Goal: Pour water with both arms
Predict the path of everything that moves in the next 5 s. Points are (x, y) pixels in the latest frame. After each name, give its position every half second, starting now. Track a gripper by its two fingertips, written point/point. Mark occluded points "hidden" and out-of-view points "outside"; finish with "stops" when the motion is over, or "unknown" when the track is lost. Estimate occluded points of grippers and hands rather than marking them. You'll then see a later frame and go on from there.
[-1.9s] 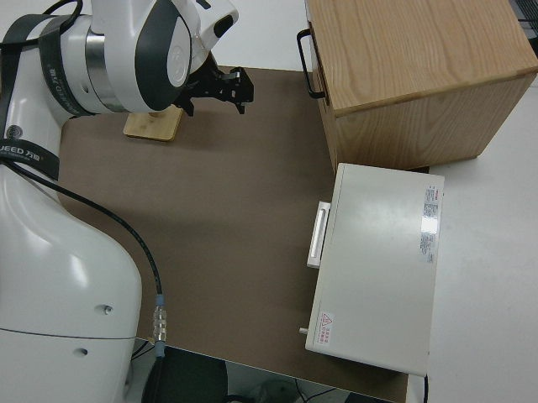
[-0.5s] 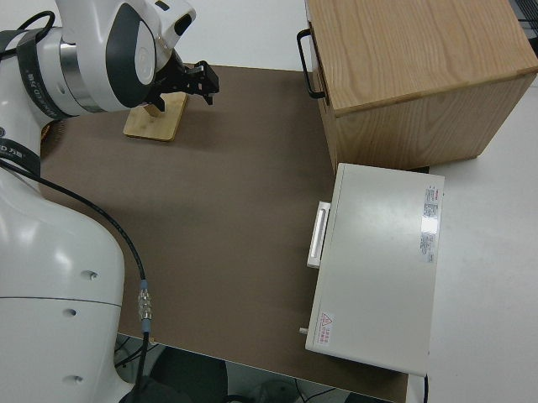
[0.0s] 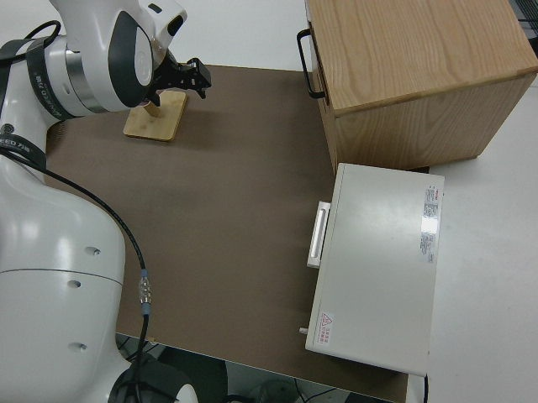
robot's right gripper: (202, 94)/(161, 102) (178, 79)/(140, 90) (159, 65)/(126, 85) (156, 64)/(130, 88) (154, 63)/(135, 90) (153, 67)/(139, 87) (152, 71)/(142, 86) (152, 72)/(145, 84) (153, 73)/(147, 83) (156, 75)/(152, 81) (156, 76)/(153, 80)

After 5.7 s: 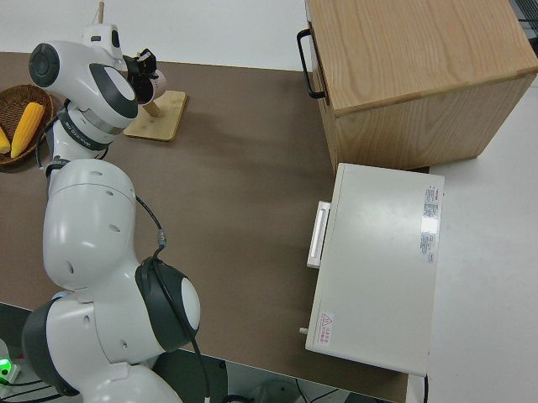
pink mug: (145, 85) (147, 85) (148, 85) (151, 84) (154, 82) (158, 83) (166, 91) (174, 98) (169, 110) (127, 131) (96, 146)
robot's right gripper: (155, 75)/(153, 77) (155, 75)/(153, 77) (157, 75)/(156, 76) (159, 73)/(158, 74) (159, 72)/(158, 74) (167, 71)/(165, 73) (178, 71)/(177, 73) (195, 80)/(194, 81) (189, 111)/(187, 112) (154, 142)/(152, 142) (89, 150)/(86, 149)

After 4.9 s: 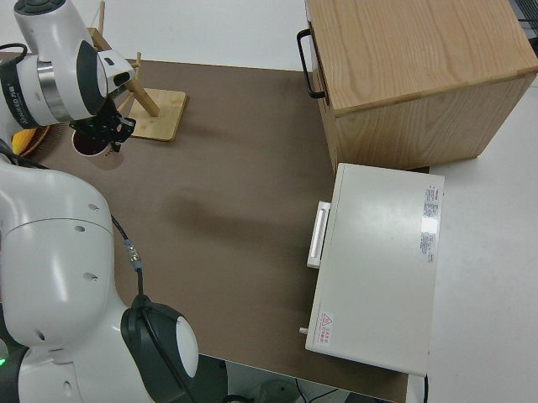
pink mug: (96, 146) hidden hidden hidden hidden (37, 180) stops
robot's right gripper: (111, 150)/(109, 150) (62, 154)/(60, 153) (42, 169)/(40, 168) (44, 182)/(42, 181) (48, 194)/(45, 193) (59, 195)/(34, 186) (61, 182)/(30, 170) (99, 151)/(64, 149) (159, 130)/(125, 138) (206, 127)/(169, 134) (245, 124)/(204, 127)

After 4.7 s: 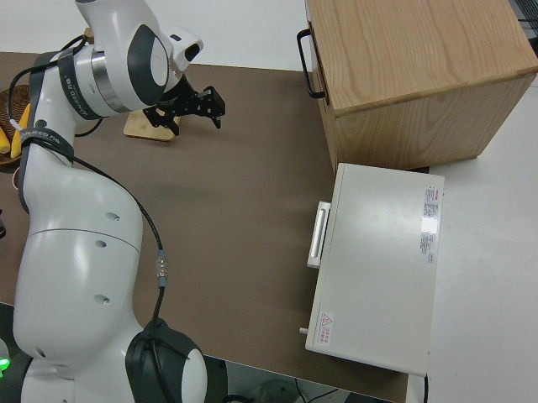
robot's left gripper: outside (1, 215)/outside (5, 212)/outside (4, 214)/outside (3, 216)/outside (3, 216)/outside (3, 216)/outside outside outside outside outside
robot's right gripper: (222, 125)/(184, 132) (255, 121)/(213, 123) (268, 120)/(224, 120) (268, 119)/(224, 119) (264, 117)/(220, 118) (256, 114)/(212, 115) stops

